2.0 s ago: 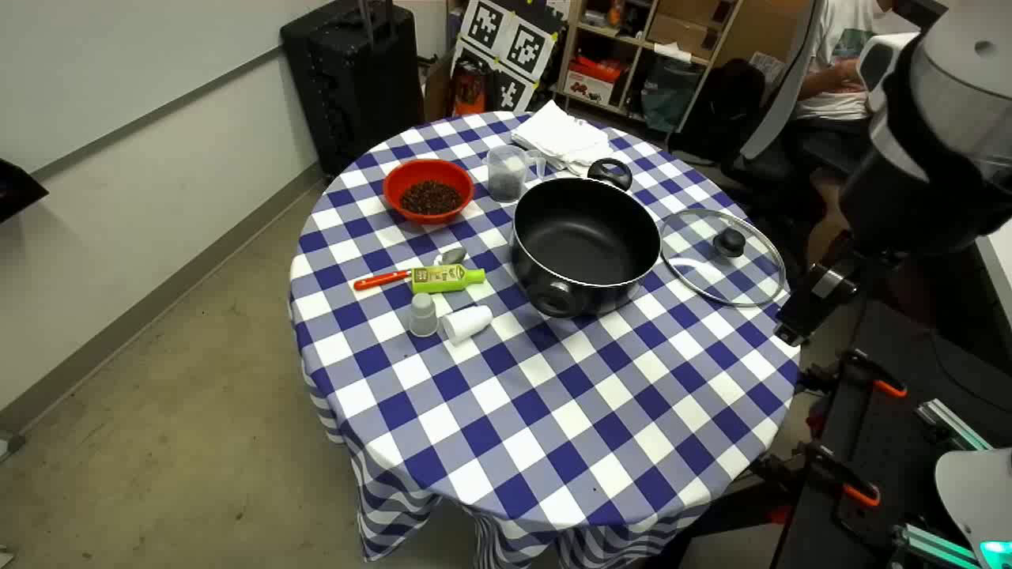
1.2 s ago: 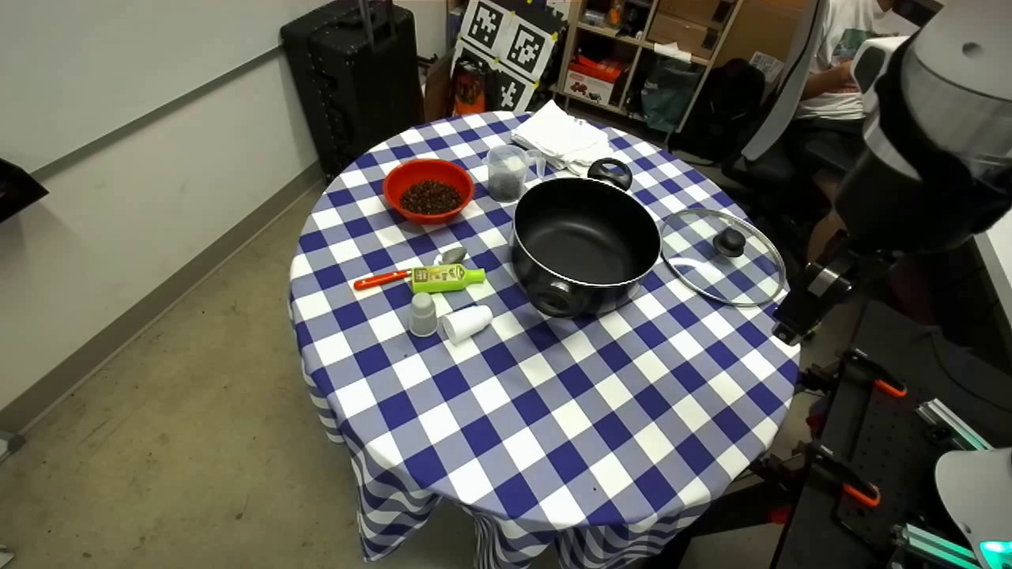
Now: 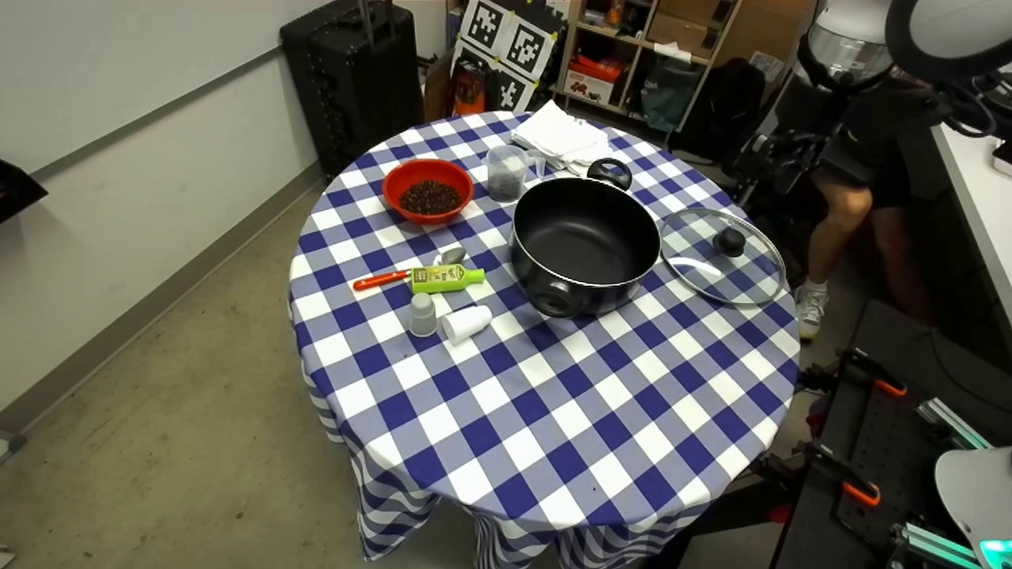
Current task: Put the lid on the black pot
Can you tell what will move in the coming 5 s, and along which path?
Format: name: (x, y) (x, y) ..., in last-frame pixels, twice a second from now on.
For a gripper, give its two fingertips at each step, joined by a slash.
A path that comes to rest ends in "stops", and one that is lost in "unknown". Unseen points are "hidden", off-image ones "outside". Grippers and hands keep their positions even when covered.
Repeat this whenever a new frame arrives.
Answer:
glass pot lid with black knob: (723, 258) (723, 258) (723, 258) (723, 258) (723, 258) (723, 259) (723, 259) (723, 265) (724, 256) (760, 241) (747, 214)
gripper: (777, 191)/(736, 204) (770, 218)/(739, 235) (762, 231)/(731, 247) (755, 228)/(723, 242) (748, 230)/(716, 244) (745, 230)/(714, 243) (736, 238)/(719, 246) (737, 244)/(719, 251) (737, 233)/(714, 240) (773, 220)/(743, 226) (790, 190)/(756, 194)

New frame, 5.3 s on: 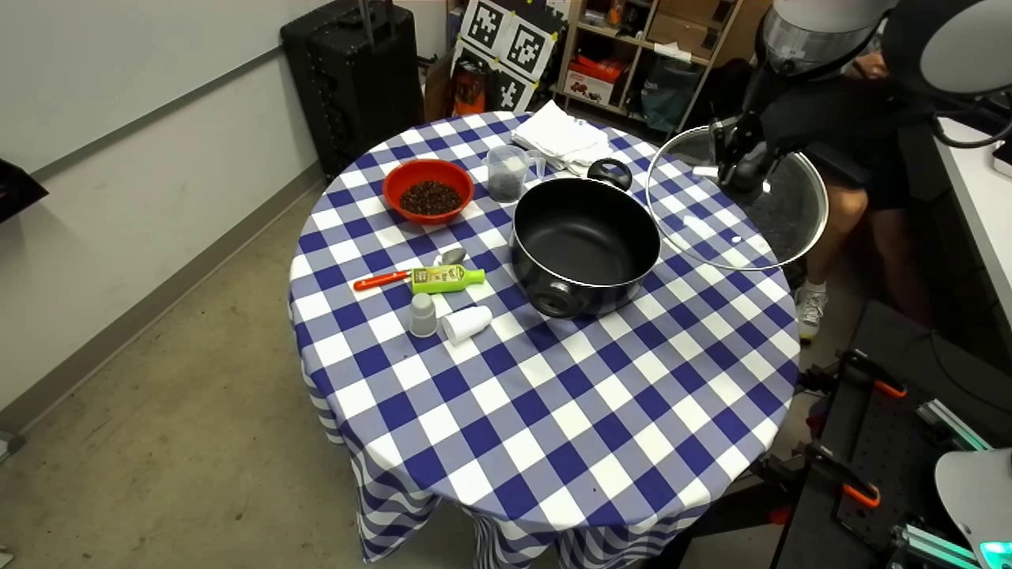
glass pot lid with black knob: (737, 196) (646, 200) (617, 193) (594, 205) (590, 220) (588, 218) (588, 210) (590, 219) stops
gripper: (758, 172)/(724, 177) (668, 177)/(638, 184) (637, 170)/(610, 179) (615, 177)/(590, 187) (608, 196)/(583, 206) (606, 194)/(582, 204) (607, 183)/(582, 193) (608, 193)/(583, 203) stops

